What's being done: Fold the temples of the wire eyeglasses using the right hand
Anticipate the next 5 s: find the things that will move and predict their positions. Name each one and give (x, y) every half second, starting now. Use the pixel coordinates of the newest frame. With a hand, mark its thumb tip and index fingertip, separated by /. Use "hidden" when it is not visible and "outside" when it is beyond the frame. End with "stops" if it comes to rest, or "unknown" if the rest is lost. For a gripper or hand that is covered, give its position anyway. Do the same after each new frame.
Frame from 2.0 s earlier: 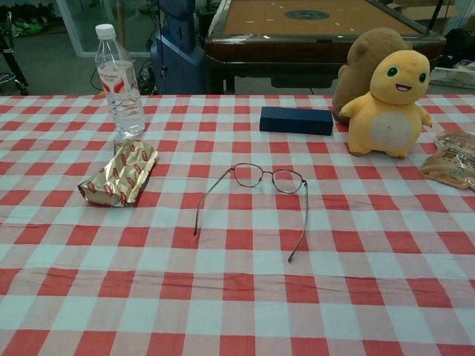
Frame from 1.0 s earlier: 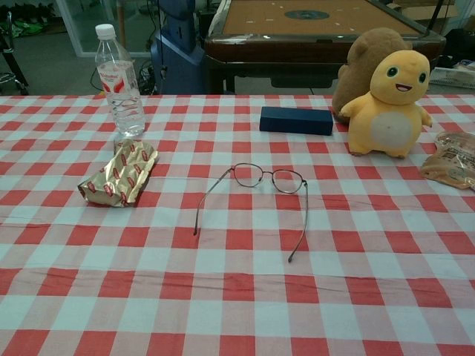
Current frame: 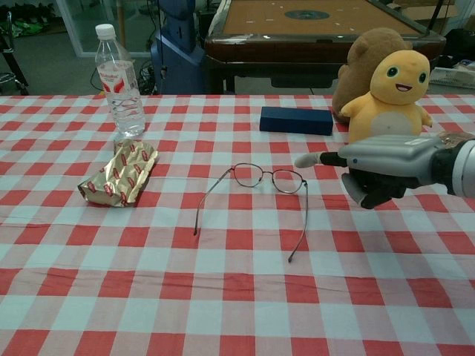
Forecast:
wire eyeglasses: (260, 194) (260, 194) (266, 173) (272, 161) (273, 161) (273, 166) (277, 177) (280, 186) (281, 188) stops
right robot hand: (345, 176)/(296, 164) (337, 186)/(294, 175) (331, 181)/(293, 169) (341, 174)/(302, 162) (351, 173)/(309, 160) (327, 190)/(283, 177) (318, 199)/(268, 183) (345, 180)/(289, 161) (410, 130)/(354, 108) (387, 129)/(340, 111) (353, 153)/(308, 139)

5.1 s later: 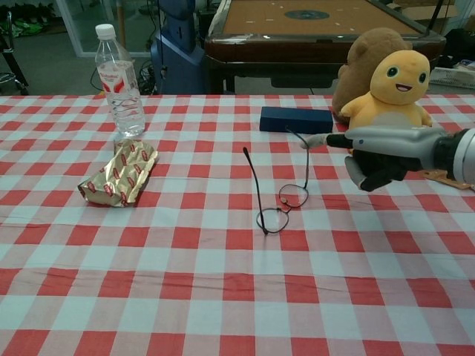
wire eyeglasses: (278, 191) (275, 202) (275, 204) (275, 205) (275, 205) (275, 205) (276, 204) (281, 203) (284, 208) stops
right robot hand: (347, 159)/(301, 145) (327, 200)/(281, 186) (320, 215)/(276, 200) (319, 185)/(269, 165) (321, 129)/(260, 104) (308, 159)/(240, 135) (306, 200)/(249, 180) (317, 204)/(267, 183) (323, 214)/(280, 194) (327, 209)/(285, 193) (415, 136)/(358, 113)

